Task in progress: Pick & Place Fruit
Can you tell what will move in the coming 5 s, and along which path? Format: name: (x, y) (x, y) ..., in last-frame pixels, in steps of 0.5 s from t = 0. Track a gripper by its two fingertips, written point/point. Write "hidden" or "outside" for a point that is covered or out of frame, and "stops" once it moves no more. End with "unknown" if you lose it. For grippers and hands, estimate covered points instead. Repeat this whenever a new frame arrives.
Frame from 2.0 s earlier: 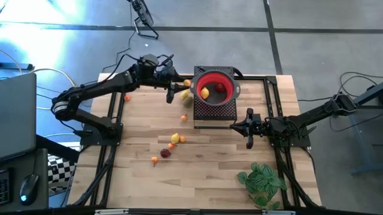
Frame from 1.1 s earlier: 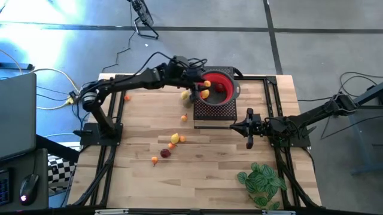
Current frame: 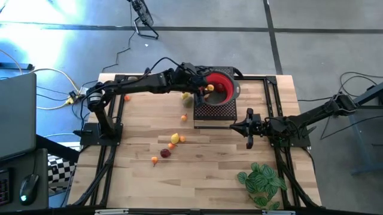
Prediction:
yellow-red cherry: (211, 88) (210, 93) (212, 91) (212, 100) stops
robot's left gripper: (211, 86)/(212, 91) (210, 90)/(211, 95) (212, 88)/(213, 95) (211, 85)/(213, 94) (201, 81)/(203, 90) (196, 97)/(196, 97) (187, 113)/(187, 113) (170, 113)/(170, 113) (158, 103)/(158, 103) (149, 100)/(149, 100) (135, 99)/(135, 99)

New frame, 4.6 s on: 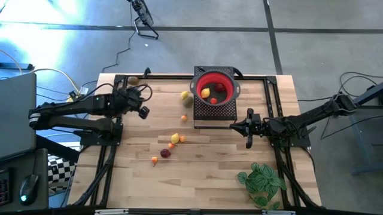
robot's left gripper: (143, 98)/(144, 98) (136, 98)/(136, 98) (137, 98)/(137, 98) (132, 96)/(132, 96) (133, 91)/(133, 91) (131, 92)/(132, 92) (129, 92)/(129, 92) (127, 92)/(127, 92) (125, 94)/(128, 95) (124, 94)/(132, 97) (123, 94)/(131, 96)

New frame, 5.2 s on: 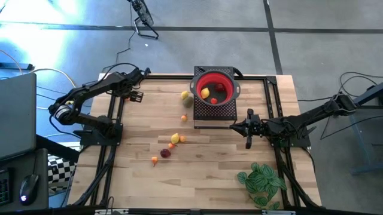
robot's left gripper: (121, 94)/(129, 97) (120, 95)/(129, 97) (120, 93)/(129, 95) (121, 94)/(128, 95) (123, 94)/(127, 95) (125, 95)/(126, 95) stops

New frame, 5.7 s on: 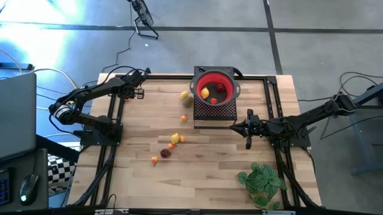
orange-red cherry: (127, 97) hidden hidden hidden hidden hidden hidden (154, 87) (160, 85) (171, 85) (179, 87)
robot's left gripper: (125, 93)/(128, 93) (124, 95)/(129, 96) (123, 94)/(128, 95) (125, 94)/(127, 95) (126, 95)/(126, 95) (126, 95)/(126, 95) (131, 93)/(131, 93) (147, 87)/(147, 87) (156, 82)/(156, 82) (167, 83)/(167, 83) (172, 82)/(172, 82)

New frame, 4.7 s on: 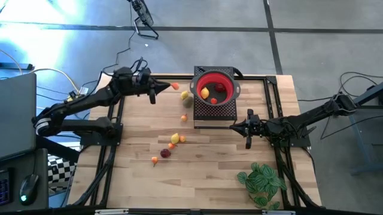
orange-red cherry: (175, 86) (182, 88) (193, 85) (205, 80) (214, 76) (211, 79) (211, 82) (214, 86) (214, 85) (212, 86) (211, 87)
robot's left gripper: (170, 84)/(170, 84) (175, 85)/(175, 85) (193, 85)/(193, 85) (206, 77)/(206, 77) (211, 72)/(211, 72) (208, 74)/(208, 74) (207, 77)/(207, 77) (210, 83)/(210, 83) (212, 82)/(212, 82) (211, 80)/(213, 83) (202, 79)/(203, 82)

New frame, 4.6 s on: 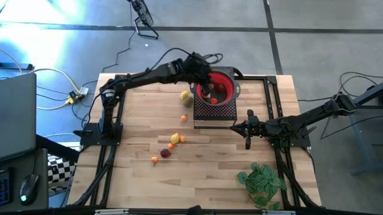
robot's left gripper: (211, 77)/(213, 80) (198, 83)/(200, 86) (185, 93)/(186, 97) (171, 104)/(172, 105) (164, 111)/(164, 111) (166, 117)/(166, 117) (167, 118)/(167, 118) stops

